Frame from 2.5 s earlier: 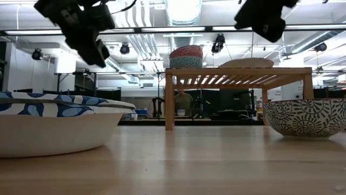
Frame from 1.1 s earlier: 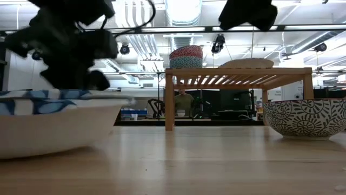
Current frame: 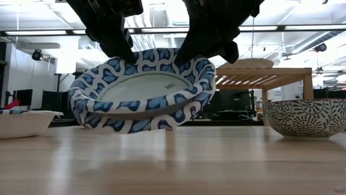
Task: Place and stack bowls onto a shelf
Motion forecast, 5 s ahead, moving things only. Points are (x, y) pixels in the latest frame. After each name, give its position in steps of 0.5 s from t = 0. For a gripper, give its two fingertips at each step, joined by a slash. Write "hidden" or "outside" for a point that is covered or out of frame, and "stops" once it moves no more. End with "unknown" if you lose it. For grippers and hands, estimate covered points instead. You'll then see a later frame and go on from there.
blue-patterned paper bowl: (142, 95) (138, 107) (134, 119) (136, 125) (136, 126) (132, 126) (136, 110) (143, 107) (142, 125) stops
blue-patterned paper bowl: (142, 86) (138, 97) (134, 109) (136, 118) (136, 120) (132, 120) (137, 106) (144, 105) (142, 119) stops
robot's left gripper: (133, 64)/(133, 64) (118, 73)/(113, 68) (114, 62)/(104, 56) (99, 57)/(87, 50) (93, 31)/(77, 17) (95, 29)/(78, 15) (94, 30)/(78, 16) (94, 31)/(78, 16) (104, 47)/(93, 39) (119, 87)/(117, 86) (117, 91)/(115, 91)
robot's right gripper: (180, 58)/(180, 58) (167, 61)/(168, 62) (163, 66)/(169, 72) (174, 22)/(172, 32) (179, 72)/(175, 76) (171, 90)/(168, 89) (174, 125)/(171, 120) (168, 117)/(168, 116) (155, 85)/(154, 83) (157, 100)/(154, 96) (156, 109)/(154, 105)

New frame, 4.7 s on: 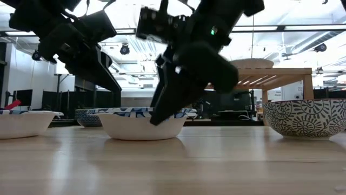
blue-patterned paper bowl: (142, 125) (142, 124) (142, 120) (148, 114) (153, 104) (154, 94) (164, 95) (167, 96) (168, 97) (167, 97) (165, 93)
blue-patterned paper bowl: (142, 119) (142, 119) (143, 115) (149, 109) (155, 100) (158, 91) (168, 92) (170, 93) (171, 94) (170, 94) (166, 90)
robot's left gripper: (119, 90)/(117, 90) (117, 91)/(116, 91) (117, 91)/(116, 91) (97, 61)/(94, 59) (84, 22)/(81, 17) (109, 56)/(109, 53) (100, 61)/(97, 61) (112, 64)/(110, 70) (122, 71)/(120, 76) (121, 75)/(121, 76) (112, 84)/(112, 84)
robot's right gripper: (157, 109)/(154, 104) (155, 108)/(154, 106) (152, 104)/(151, 103) (151, 100)/(151, 100) (147, 61)/(147, 61) (146, 49)/(146, 49) (158, 60)/(158, 60) (158, 61)/(159, 61) (158, 60)/(159, 61) (158, 61)/(158, 61) (151, 45)/(157, 51)

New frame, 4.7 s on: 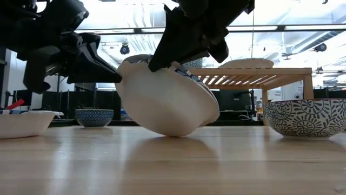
blue-patterned paper bowl: (167, 97) (165, 90) (141, 93) (95, 111) (94, 112) (93, 108) (92, 104) (94, 98) (108, 87) (121, 79) (134, 71)
blue-patterned paper bowl: (169, 94) (166, 88) (136, 99) (77, 134) (79, 133) (82, 131) (85, 130) (86, 129) (83, 129) (73, 130) (61, 129)
robot's left gripper: (119, 79)/(119, 79) (113, 71)/(113, 71) (118, 35)/(118, 35) (115, 40)/(115, 40) (86, 74)/(86, 74) (97, 100)/(97, 100) (96, 107)/(96, 107) (105, 76)/(105, 76) (110, 22)/(104, 20) (113, 45)/(107, 46) (123, 34)/(123, 34)
robot's right gripper: (157, 60)/(158, 60) (149, 40)/(159, 51) outside/(179, 9) (173, 15)/(182, 29) (163, 99)/(163, 93) (142, 129)/(147, 117) (142, 123)/(146, 113) (143, 89)/(143, 89) (143, 44)/(143, 44) (145, 48)/(145, 48) (161, 27)/(167, 33)

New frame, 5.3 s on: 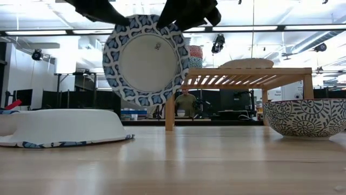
blue-patterned paper bowl: (146, 61) (160, 30) (192, 10) (231, 21) (240, 50) (243, 62) stops
blue-patterned paper bowl: (61, 129) (61, 129) (61, 129) (61, 129) (61, 129) (61, 129) (61, 129) (77, 129) (105, 130) (116, 130) (116, 130)
robot's left gripper: (128, 23)/(128, 23) (132, 9)/(132, 9) outside outside outside (128, 4)/(129, 2) (101, 59)/(89, 56) (82, 99)/(70, 100) (128, 94)/(124, 95) (100, 91)/(96, 92) (53, 112)/(48, 112)
robot's right gripper: (164, 24)/(173, 30) (169, 27)/(170, 27) (199, 9)/(199, 9) (250, 26)/(250, 26) (246, 44)/(249, 45) (246, 41)/(252, 43) (239, 4)/(242, 9) outside/(222, 4) (210, 21)/(211, 28) (186, 83)/(195, 91) (166, 99)/(178, 112)

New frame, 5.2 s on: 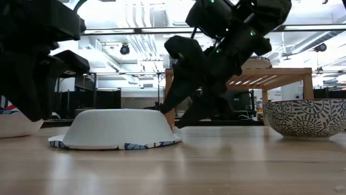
blue-patterned paper bowl: (116, 130) (116, 130) (115, 128) (116, 129) (114, 125) (117, 113) (124, 111) (131, 127) (133, 131) stops
robot's left gripper: (46, 118)/(41, 118) (41, 139)/(35, 140) (44, 146)/(38, 147) (41, 153)/(35, 154) (41, 156)/(34, 157) (40, 156)/(33, 157) (44, 158)/(38, 158) (50, 153)/(44, 153) (96, 89)/(93, 90) (138, 89)/(137, 90) (136, 94)/(134, 96)
robot's right gripper: (165, 103)/(178, 117) (170, 110)/(182, 123) (165, 106)/(178, 119) (173, 101)/(184, 114) (159, 107)/(170, 123) (162, 77)/(169, 94) (182, 61)/(182, 70) (177, 57)/(186, 74) (192, 49)/(191, 60) (159, 95)/(161, 89) (165, 138)/(162, 119)

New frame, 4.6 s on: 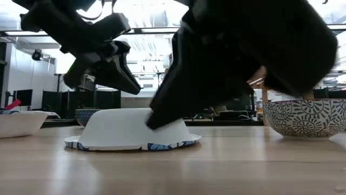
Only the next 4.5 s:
blue-patterned paper bowl: (133, 131) (133, 131) (131, 132) (142, 111) (136, 100) (149, 95) (157, 89) stops
robot's left gripper: (138, 90)/(137, 91) (135, 98)/(133, 99) (135, 94)/(133, 95) (105, 36)/(102, 34) (99, 56)/(84, 58) (112, 63)/(109, 71) (121, 52)/(121, 52) (123, 64)/(123, 64) (127, 65)/(127, 65) (129, 62)/(129, 62)
robot's right gripper: (156, 105)/(158, 95) (165, 140)/(162, 124) outside (148, 92)/(148, 92) (140, 57)/(140, 57) (138, 53)/(138, 53) (138, 28)/(140, 33) (173, 8)/(178, 17) (181, 46)/(184, 44) (177, 58)/(178, 58)

